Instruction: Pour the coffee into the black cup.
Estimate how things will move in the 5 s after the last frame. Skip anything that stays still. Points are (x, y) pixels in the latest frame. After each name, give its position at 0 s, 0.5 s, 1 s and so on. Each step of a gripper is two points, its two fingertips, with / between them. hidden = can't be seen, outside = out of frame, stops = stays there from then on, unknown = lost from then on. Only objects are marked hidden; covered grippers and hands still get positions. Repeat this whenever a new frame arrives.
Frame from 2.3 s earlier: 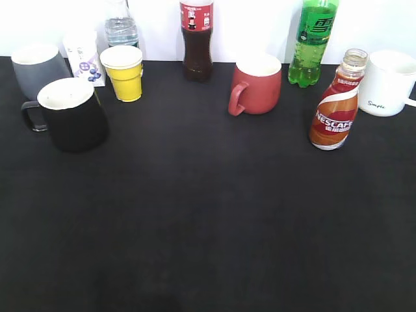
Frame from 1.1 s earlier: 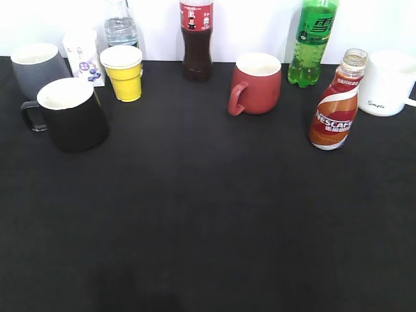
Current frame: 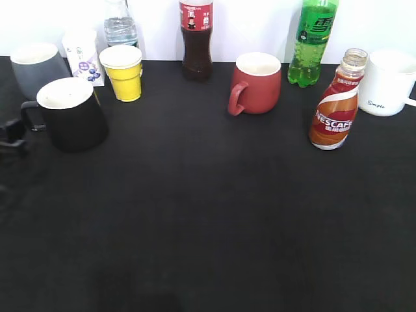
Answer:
black mug: (71, 114) (71, 114) (72, 114) (74, 97) (84, 88) (115, 98) (146, 109) (146, 109) (146, 109) (146, 109) (189, 123)
Nescafe coffee bottle: (337, 104) (337, 104) (337, 104) (337, 104) (337, 104) (337, 104) (337, 104) (337, 104) (337, 104) (335, 101) (343, 53)
robot's left gripper: outside/(18, 125) (13, 129)/(39, 127) (16, 112)/(41, 112) (45, 99)/(50, 100) (70, 67)/(73, 68) (126, 84)/(129, 86) (126, 84)/(128, 85) (125, 85)/(128, 86) (125, 85)/(127, 86) (125, 85)/(127, 86) (154, 95)/(156, 97)
robot's right gripper: outside outside outside outside outside outside outside (365, 140)/(406, 132) (319, 135)/(351, 124) (298, 116)/(322, 109) (299, 83)/(324, 69)

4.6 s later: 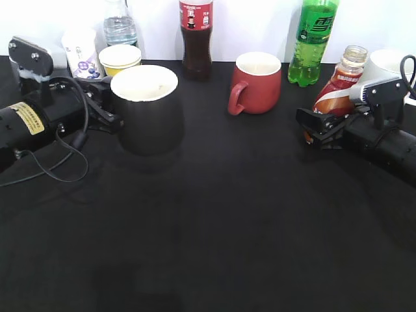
black mug: (146, 109) (206, 128) (288, 136) (289, 135) (290, 135) (289, 138) (289, 139) (280, 131) (261, 121) (176, 121) (127, 119)
Nescafe coffee bottle: (334, 100) (346, 37) (352, 31) (349, 40) (354, 38) (354, 40) (355, 38) (358, 29) (362, 15) (372, 14) (377, 13)
robot's left gripper: (125, 85)/(127, 86) (191, 90)/(193, 92) (264, 93)/(267, 95) (265, 92)/(267, 94) (265, 91)/(268, 94) (264, 94)/(267, 96) (264, 94)/(267, 96) (264, 96)/(266, 99) (231, 79)/(234, 80) (112, 70)/(115, 71) (97, 101)/(100, 102)
robot's right gripper: (301, 115)/(325, 108) (303, 59)/(329, 37) (315, 56)/(337, 14) (323, 51)/(338, 6) (333, 42)/outside (334, 40)/outside (340, 34)/outside (342, 32)/outside (317, 40)/(347, 10) (317, 34)/(347, 14) (333, 21)/(365, 9)

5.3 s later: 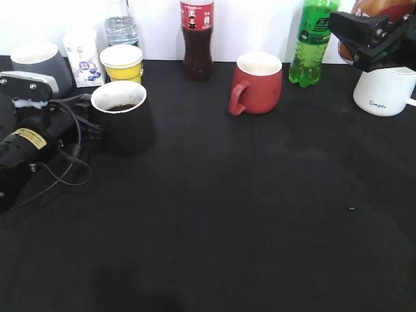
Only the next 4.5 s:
Nescafe coffee bottle: (377, 13) (381, 11) (352, 81) (348, 91) (345, 99) stops
robot's left gripper: (90, 100)/(100, 102) (63, 128)/(85, 131) (46, 113)/(70, 118) (47, 113)/(71, 118) (45, 109)/(69, 113) (23, 147)/(49, 149) outside outside stops
robot's right gripper: (333, 21)/(365, 9) (338, 17)/(370, 7) (319, 95)/(347, 88) (315, 112)/(343, 105) (322, 122)/(353, 114) (358, 138)/(395, 130) outside outside stops

